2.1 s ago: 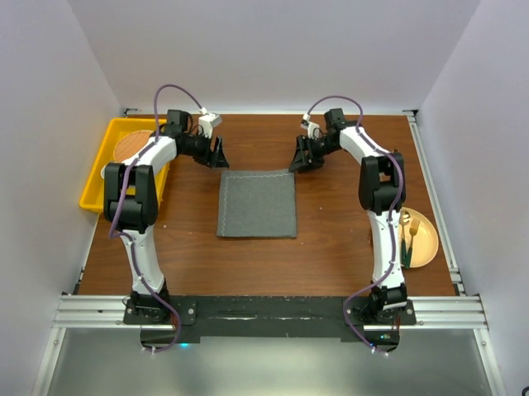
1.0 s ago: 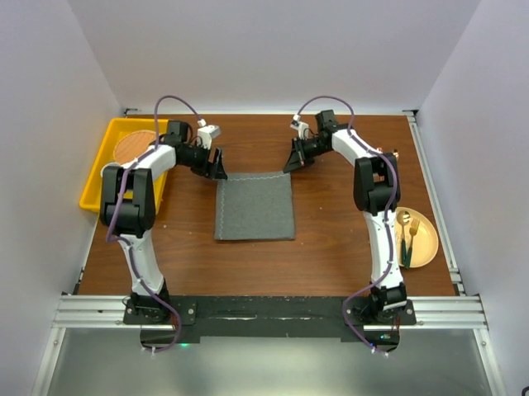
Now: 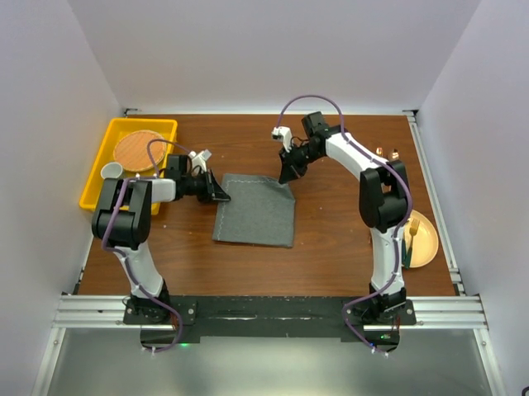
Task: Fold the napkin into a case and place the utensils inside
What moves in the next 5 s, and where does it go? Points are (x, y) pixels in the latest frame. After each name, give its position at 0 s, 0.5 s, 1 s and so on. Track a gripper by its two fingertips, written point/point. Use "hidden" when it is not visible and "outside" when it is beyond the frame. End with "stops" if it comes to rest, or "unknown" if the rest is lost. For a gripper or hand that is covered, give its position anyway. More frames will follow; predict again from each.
grey cloth napkin: (255, 210) (255, 214) (255, 215) (255, 224) (255, 224) (255, 224) (256, 233) (254, 227) (252, 216) stops
robot's left gripper: (230, 198)/(230, 198) (233, 197)/(233, 197) (234, 221)/(234, 221) (234, 221)/(234, 221) (226, 202)/(226, 202) (235, 225)/(235, 225) (234, 227)/(234, 227) (215, 199)/(215, 199) (211, 157)/(218, 162) (239, 162)/(242, 170) (237, 172)/(238, 177)
robot's right gripper: (280, 182)/(280, 182) (279, 192)/(279, 192) (276, 196)/(276, 196) (283, 228)/(283, 228) (283, 229)/(283, 229) (281, 225)/(281, 225) (283, 249)/(283, 249) (284, 236)/(284, 236) (291, 216)/(291, 216) (290, 210)/(290, 210) (289, 208)/(289, 208)

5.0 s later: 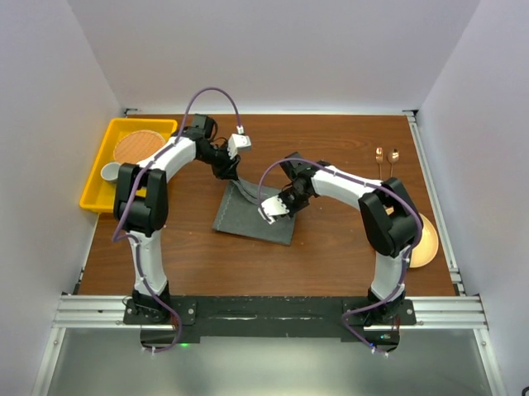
robot's left gripper: (237, 173)/(238, 178) (235, 180)/(235, 180) (229, 202)/(229, 202) (228, 195)/(229, 198) (229, 202)/(230, 204) (227, 184)/(231, 196) (236, 188)/(237, 202) (233, 198)/(233, 198) (234, 198)/(233, 199) (233, 189)/(234, 195) (233, 194)/(233, 201)
robot's right gripper: (289, 208)/(289, 208) (289, 203)/(289, 203) (291, 210)/(291, 210) (289, 205)/(289, 205) (289, 192)/(289, 192) (286, 193)/(286, 193) (286, 193)/(286, 193) (285, 190)/(285, 190) (288, 197)/(288, 197) stops

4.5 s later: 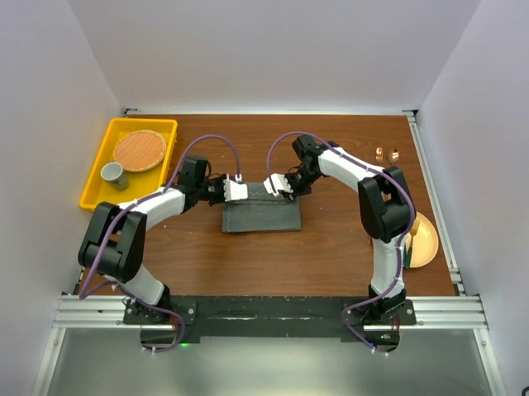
robot's left gripper: (234, 189)/(234, 195) (233, 195)/(233, 201) (233, 188)/(233, 197) (234, 192)/(234, 192) (235, 197)/(235, 197) (236, 204)/(236, 204) (236, 204)/(236, 204) (236, 204)/(236, 204) (236, 204)/(236, 204) (234, 204)/(234, 206) (229, 179)/(233, 185)
robot's right gripper: (288, 198)/(288, 198) (288, 198)/(288, 198) (288, 199)/(288, 198) (288, 198)/(288, 198) (289, 196)/(289, 196) (290, 203)/(290, 203) (286, 184)/(286, 178) (290, 182)/(293, 179) (290, 195)/(293, 193) (292, 204)/(293, 204) (292, 197)/(293, 197)

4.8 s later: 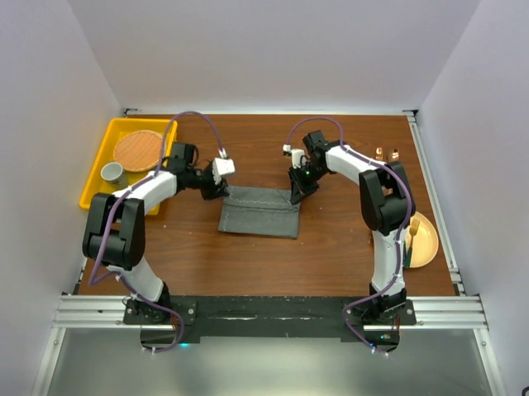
robot's left gripper: (228, 187)/(230, 194) (233, 177)/(241, 180) (261, 177)/(261, 176) (279, 175)/(279, 175) (278, 185)/(278, 185) (278, 185)/(278, 185) (276, 185)/(278, 184) (261, 187)/(266, 184) (236, 191)/(240, 185) (239, 180)/(243, 175) (241, 179)/(252, 171)
robot's right gripper: (293, 203)/(293, 203) (292, 192)/(292, 192) (291, 191)/(291, 190) (290, 191)/(291, 191) (291, 190)/(295, 187) (281, 168)/(286, 168) (286, 192)/(288, 193) stops

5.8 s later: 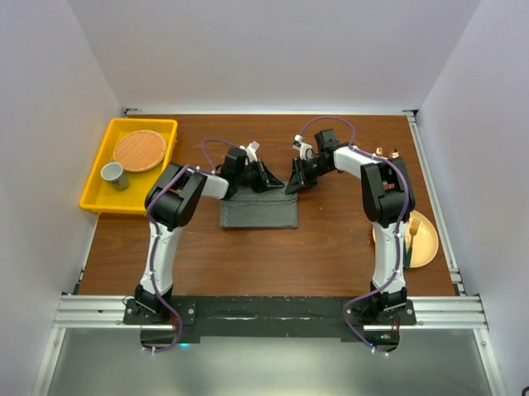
robot's left gripper: (282, 185)/(282, 185) (283, 185)/(283, 185) (283, 185)/(283, 185) (283, 185)/(283, 185) (283, 185)/(283, 185) (282, 185)/(282, 185) (282, 185)/(282, 185) (280, 187)/(281, 187) (253, 187)/(257, 185) (242, 185)/(248, 188) (259, 225)/(259, 239)
robot's right gripper: (287, 194)/(289, 194) (290, 189)/(295, 190) (288, 196)/(289, 197) (297, 188)/(300, 191) (281, 190)/(284, 192) (289, 197)/(292, 199) (279, 185)/(281, 187) (286, 202)/(288, 203) stops

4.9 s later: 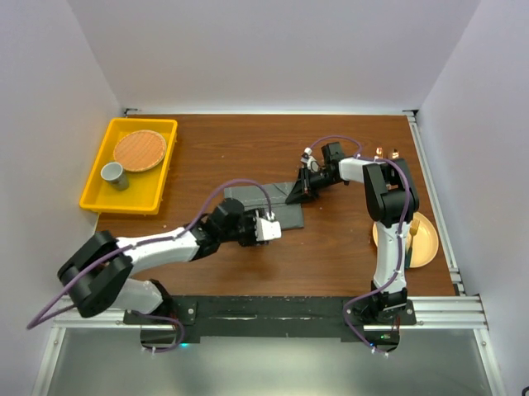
robot's left gripper: (262, 218)/(264, 233) (259, 229)/(259, 233) (258, 239)/(258, 239) (258, 236)/(257, 245) (258, 238)/(258, 238) (263, 223)/(263, 223) (256, 234)/(255, 247) (258, 235)/(257, 240) (258, 225)/(258, 225) stops
robot's right gripper: (287, 202)/(288, 203) (288, 203)/(289, 203) (289, 211)/(290, 211) (290, 216)/(291, 216) (290, 216)/(291, 216) (291, 216)/(292, 216) (291, 215)/(293, 216) (291, 215)/(293, 216) (291, 214)/(293, 215) (288, 198)/(291, 198) (287, 198)/(290, 198)

